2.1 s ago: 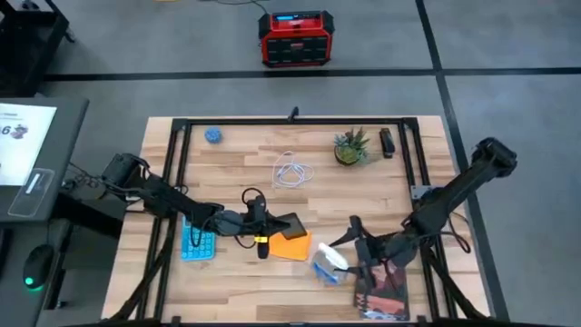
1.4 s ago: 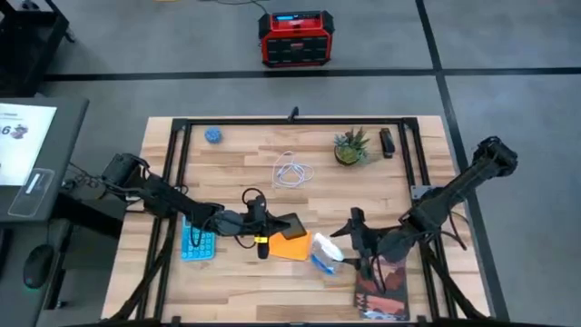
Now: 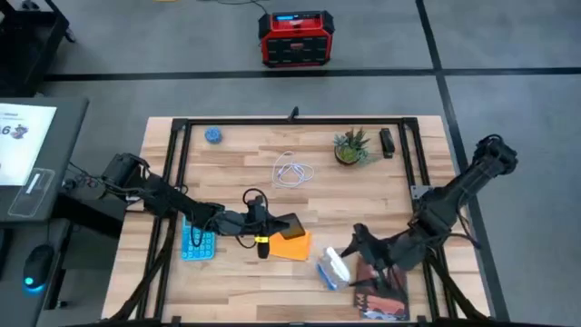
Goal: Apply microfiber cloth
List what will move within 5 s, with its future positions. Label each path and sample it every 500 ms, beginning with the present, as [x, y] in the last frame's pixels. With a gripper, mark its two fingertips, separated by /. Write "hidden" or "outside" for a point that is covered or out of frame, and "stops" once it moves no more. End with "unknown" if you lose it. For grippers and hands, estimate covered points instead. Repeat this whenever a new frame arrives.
black smartphone: [290, 226] [290, 225] [290, 225] [294, 219] [301, 211] [303, 209] [301, 209] stops
clear spray bottle: [333, 269] [327, 262] [324, 262] [321, 261] [318, 261] [319, 257] [320, 253] stops
left gripper: [290, 224]/[288, 228] [290, 223]/[289, 227] [291, 223]/[289, 226] [295, 217]/[293, 221] [301, 209]/[299, 213] [303, 207]/[301, 211] [302, 208]/[300, 212] [300, 206]/[298, 209] stops
right gripper: [340, 255]/[348, 285] [329, 239]/[340, 266] [321, 238]/[335, 268] [317, 237]/[330, 268] [315, 237]/[327, 267] [320, 233]/[330, 263] [326, 229]/[331, 259] [323, 224]/[324, 253] [321, 206]/[320, 232] [306, 193]/[305, 214] [299, 208]/[296, 213]

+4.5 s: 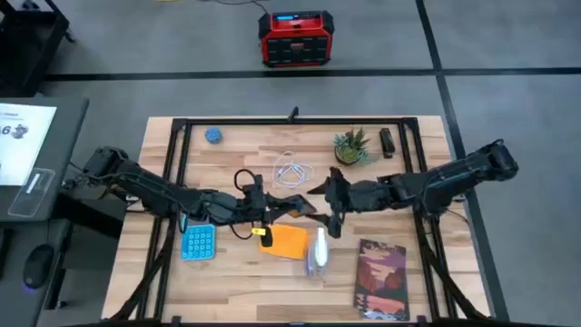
black smartphone: [298, 206] [298, 206] [296, 196] [294, 204] [293, 206] [292, 209] [290, 213] [286, 218] [283, 222] [283, 221] [284, 216]
left gripper: [297, 204]/[295, 208] [297, 204]/[295, 208] [291, 200]/[295, 217] [290, 207]/[296, 220] [291, 209]/[295, 216] [291, 212]/[294, 218] [289, 216]/[291, 221] [286, 223]/[288, 227] [283, 227]/[286, 231] [283, 226]/[286, 229] [284, 221]/[286, 225]
right gripper: [306, 193]/[305, 214] [299, 208]/[296, 213] [296, 204]/[295, 208] [294, 211]/[293, 215] [298, 207]/[299, 215] [302, 225]/[303, 235] [302, 263]/[301, 272] [303, 289]/[303, 295] [316, 271]/[316, 274] [342, 261]/[342, 265] [353, 245]/[352, 256]

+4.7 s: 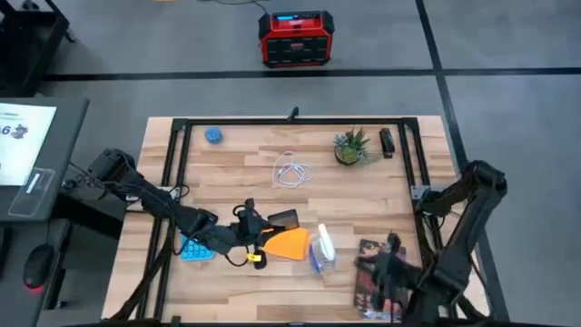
black smartphone: [283, 221] [285, 213] stops
right gripper: [355, 259]/[355, 263] [352, 235]/[349, 252] [348, 241]/[350, 263] [342, 248]/[345, 271] [331, 239]/[335, 262] [322, 228]/[328, 250] [318, 222]/[324, 245] [319, 224]/[325, 246] [326, 224]/[328, 248] [326, 235]/[321, 258] [325, 241]/[313, 261]

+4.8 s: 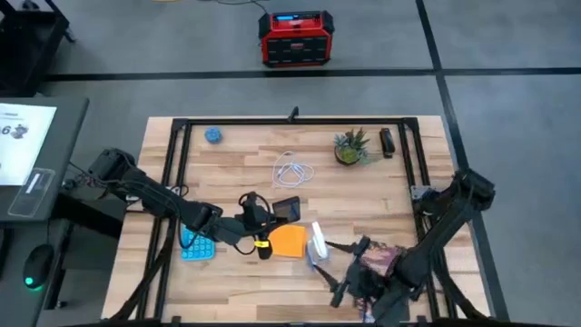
clear spray bottle: [317, 248] [317, 248] [318, 248] [318, 246] [317, 244] [317, 247] [325, 259] [323, 262] [322, 265] stops
right gripper: [325, 242]/[312, 263] [324, 239]/[313, 257] [325, 236]/[316, 252] [330, 232]/[321, 249] [322, 228]/[315, 243] [322, 233]/[318, 240] [335, 246]/[330, 255] [333, 248]/[328, 256] [325, 251]/[322, 260] [338, 254]/[335, 273] [338, 254]/[336, 274]

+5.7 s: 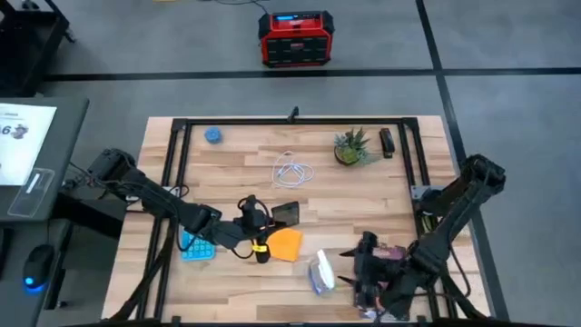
clear spray bottle: [320, 273] [315, 274] [313, 273] [311, 275] [308, 279] [306, 282] [306, 281] [308, 280] [310, 279] [315, 278] [319, 276]
right gripper: [339, 254]/[337, 276] [324, 251]/[326, 280] [319, 249]/[320, 281] [313, 252]/[317, 285] [303, 256]/[315, 289] [295, 260]/[313, 291] [296, 259]/[313, 290] [298, 258]/[314, 288] [300, 259]/[316, 288] [305, 260]/[319, 287] [311, 260]/[323, 286]

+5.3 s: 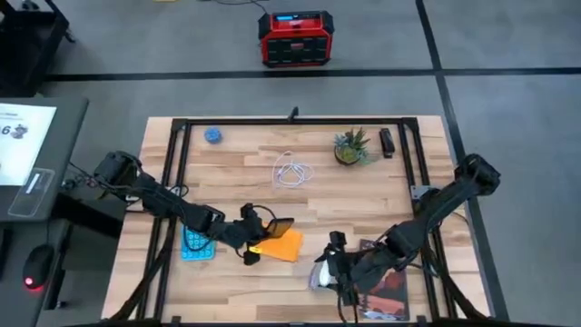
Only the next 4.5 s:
clear spray bottle: [322, 275] [328, 265] [335, 255] [341, 245] [348, 228] [358, 197] stops
right gripper: [314, 261]/[325, 285] [320, 249]/[326, 273] [325, 237]/[328, 261] [334, 225]/[332, 248] [355, 211]/[348, 231] [375, 188]/[360, 203] [378, 191]/[365, 212] [364, 215]/[356, 236] [346, 234]/[342, 254] [313, 230]/[312, 249]

